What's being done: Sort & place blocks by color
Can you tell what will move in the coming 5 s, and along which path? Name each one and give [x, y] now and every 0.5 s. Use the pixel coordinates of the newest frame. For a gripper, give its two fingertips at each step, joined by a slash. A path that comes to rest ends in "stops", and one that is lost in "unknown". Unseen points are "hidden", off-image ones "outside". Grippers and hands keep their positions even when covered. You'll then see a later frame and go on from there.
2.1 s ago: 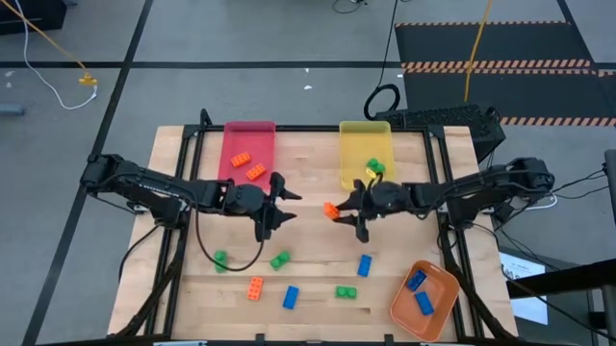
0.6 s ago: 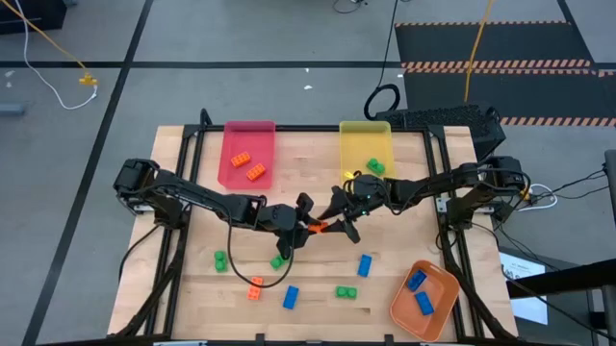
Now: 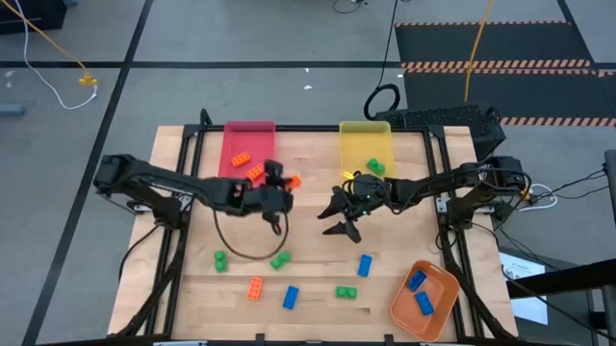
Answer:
orange block: [293, 183] hidden hidden hidden hidden [235, 149] stops
green block: [220, 260] [220, 260] [220, 260] [220, 260] hidden hidden hidden hidden hidden hidden [279, 185]
robot's left gripper: [292, 181]/[291, 188] [252, 143]/[254, 149] [245, 135]/[256, 154] [260, 178]/[267, 196] [266, 218]/[271, 233] [226, 238]/[237, 250] [210, 254]/[224, 262] [210, 256]/[224, 264] [217, 251]/[224, 257] [242, 223]/[247, 229] [278, 185]/[282, 193]
robot's right gripper: [321, 233]/[318, 219] [323, 234]/[320, 221] [323, 235]/[320, 221] [325, 235]/[322, 222] [321, 234]/[316, 219] [311, 219]/[307, 203] [305, 199]/[303, 182] [306, 201]/[304, 185] [308, 208]/[306, 192] stops

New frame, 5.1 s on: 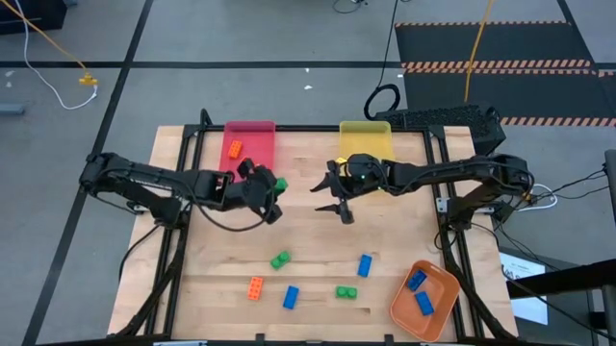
green block: [279, 185] [284, 181] [295, 183] [302, 181] [318, 190] [319, 187] [319, 177] [340, 148] [355, 145] [352, 146] [350, 147]
robot's left gripper: [279, 182]/[284, 189] [286, 177]/[291, 185] [299, 177]/[303, 187] [308, 174]/[311, 184] [322, 185]/[325, 195] [325, 185]/[327, 196] [308, 179]/[311, 194] [278, 188]/[282, 202] [284, 207]/[289, 220] [283, 225]/[287, 238] [277, 238]/[281, 251]
robot's right gripper: [314, 208]/[310, 192] [323, 200]/[322, 184] [317, 199]/[315, 182] [316, 198]/[313, 181] [317, 203]/[313, 185] [316, 198]/[314, 190] [316, 183]/[316, 175] [339, 155]/[343, 149] [354, 151]/[358, 147] [351, 154]/[363, 142] [349, 154]/[361, 142]

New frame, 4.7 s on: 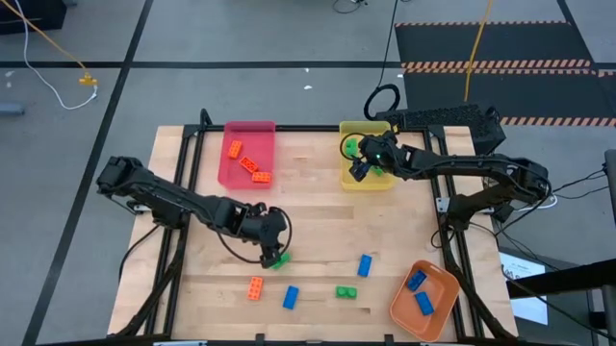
green block: [280, 259] [281, 260] [284, 263] hidden hidden hidden [302, 203] [308, 200] [310, 199] [315, 195] [335, 175]
robot's left gripper: [280, 233]/[284, 246] [274, 238]/[278, 251] [276, 254]/[280, 266] [282, 256]/[285, 268] [278, 261]/[282, 273] [281, 244]/[282, 252] [294, 207]/[296, 216] [307, 196]/[310, 205] [310, 196]/[313, 206] [309, 194]/[312, 206] [305, 192]/[308, 205]
robot's right gripper: [351, 154]/[362, 143] [347, 154]/[359, 142] [346, 154]/[358, 142] [346, 154]/[357, 142] [346, 154]/[357, 142] [339, 164]/[348, 150] [323, 194]/[322, 175] [317, 207]/[314, 187] [310, 207]/[308, 188] [311, 202]/[310, 194] [320, 192]/[320, 184]

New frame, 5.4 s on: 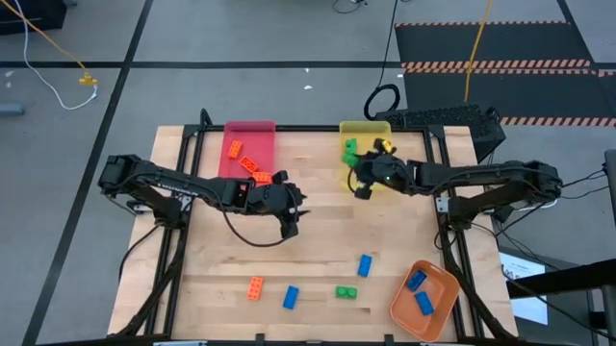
green block: [350, 160] [367, 154] [363, 159] [352, 163] stops
robot's left gripper: [307, 197]/[310, 211] [323, 220]/[321, 232] [322, 217]/[319, 230] [321, 217]/[319, 231] [319, 218]/[317, 231] [304, 212]/[305, 224] [304, 215]/[305, 227] [302, 233]/[305, 244] [277, 264]/[281, 275] [250, 271]/[257, 279] [250, 276]/[258, 284]
robot's right gripper: [349, 164]/[352, 157] [367, 155]/[372, 148] [363, 154]/[373, 142] [352, 160]/[362, 144] [340, 204]/[341, 186] [339, 240]/[333, 219] [340, 244]/[334, 224] [340, 245]/[334, 225] [346, 257]/[339, 237] [349, 261]/[341, 241] [352, 267]/[345, 246]

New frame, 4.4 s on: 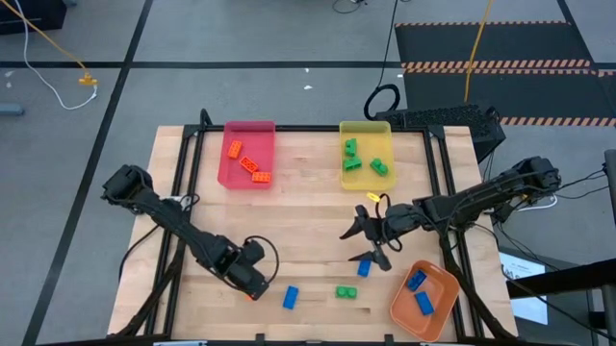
orange block: [255, 288] [257, 291] [259, 290] [249, 268] [245, 254] hidden hidden hidden hidden hidden hidden
robot's left gripper: [250, 272]/[258, 280] [248, 275]/[256, 283] [256, 281]/[264, 289] [238, 247]/[247, 255] [241, 243]/[250, 250] [242, 247]/[251, 254] [250, 247]/[258, 255] [254, 232]/[259, 239] [254, 184]/[259, 190] [252, 155]/[259, 161] [249, 155]/[265, 170]

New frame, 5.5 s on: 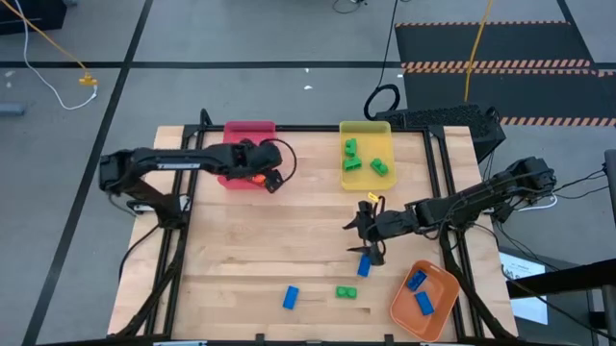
blue block: [365, 265] [365, 265] hidden hidden hidden hidden hidden hidden hidden hidden [405, 310]
robot's left gripper: [264, 157]/[276, 171] [294, 195]/[299, 213] [301, 227]/[304, 246] [298, 241]/[300, 261] [292, 252]/[294, 271] [293, 253]/[297, 271] [294, 250]/[298, 269] stops
robot's right gripper: [346, 249]/[343, 229] [362, 270]/[354, 251] [372, 271]/[362, 253] [373, 277]/[362, 260] [370, 270]/[360, 255] [371, 265]/[368, 258] [396, 287]/[394, 279] [423, 311]/[422, 301] [424, 311]/[429, 288] [405, 316]/[410, 295] [372, 309]/[374, 291]

